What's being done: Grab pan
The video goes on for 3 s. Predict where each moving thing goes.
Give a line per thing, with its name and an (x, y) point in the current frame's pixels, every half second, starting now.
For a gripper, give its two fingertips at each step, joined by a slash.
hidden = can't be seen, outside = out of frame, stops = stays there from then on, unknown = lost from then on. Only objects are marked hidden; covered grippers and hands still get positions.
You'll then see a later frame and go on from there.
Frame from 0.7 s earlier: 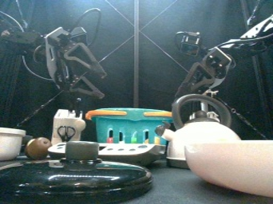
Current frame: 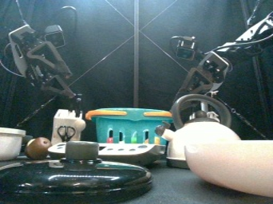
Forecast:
pale pink pan: (234, 165) (234, 165) (234, 165) (234, 165) (235, 164) (236, 163) (245, 163)
left gripper: (70, 77)/(75, 96) (59, 87)/(65, 105) stops
right gripper: (172, 110)/(170, 122) (169, 74)/(164, 91) (215, 82)/(209, 84) (242, 125)/(235, 122) (252, 146)/(240, 140) (259, 158)/(241, 151) (249, 156)/(237, 151)

